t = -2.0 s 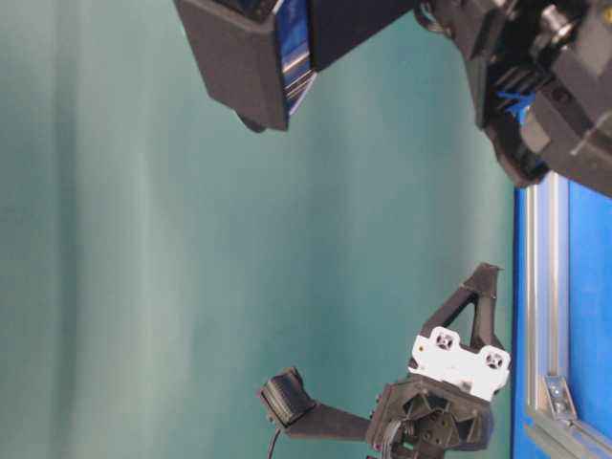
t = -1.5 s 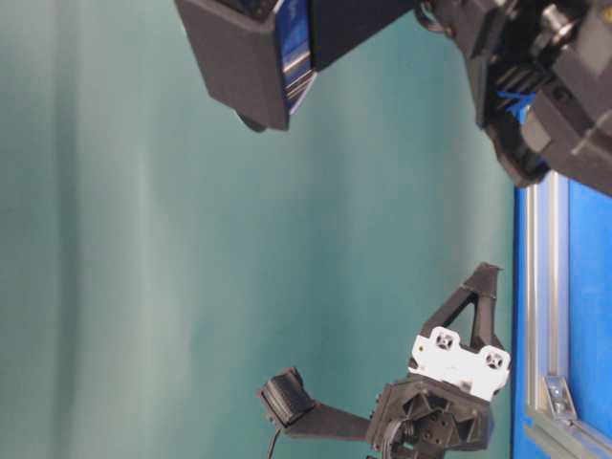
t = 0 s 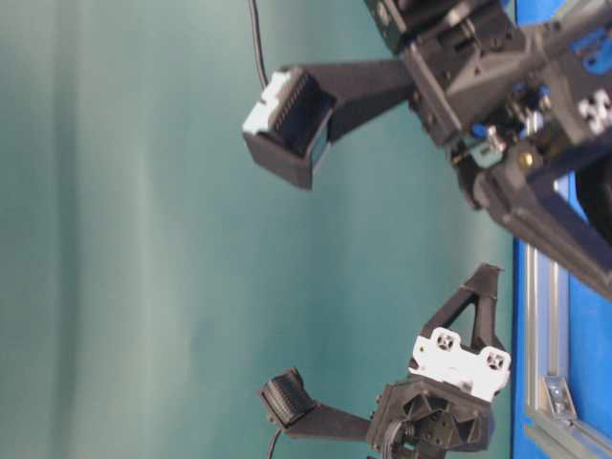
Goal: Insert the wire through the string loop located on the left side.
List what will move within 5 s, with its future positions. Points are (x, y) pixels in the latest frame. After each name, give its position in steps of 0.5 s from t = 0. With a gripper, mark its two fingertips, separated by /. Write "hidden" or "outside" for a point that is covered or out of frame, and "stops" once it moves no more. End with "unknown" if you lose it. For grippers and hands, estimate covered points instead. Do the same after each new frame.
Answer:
left gripper: (492, 266)/(489, 265) (492, 266)/(489, 265) (492, 266)/(489, 265) (492, 266)/(489, 265) (492, 266)/(489, 265) (492, 266)/(489, 265) (492, 266)/(489, 265) (492, 266)/(489, 265) (492, 266)/(489, 265) (495, 325)/(491, 324) (498, 399)/(494, 397)

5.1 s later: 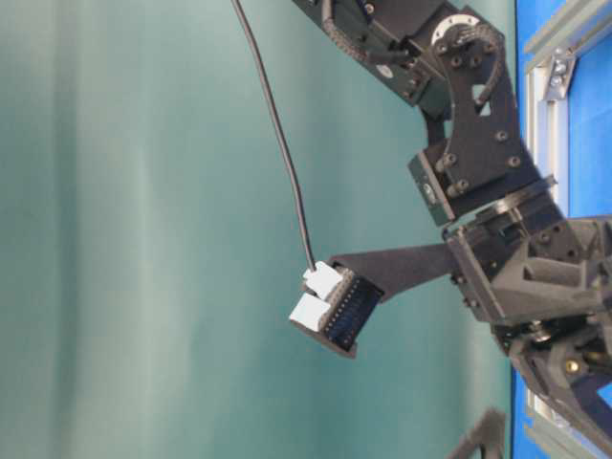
left gripper: (498, 412)/(494, 410) (504, 450)/(500, 448) outside outside outside outside outside outside outside outside outside

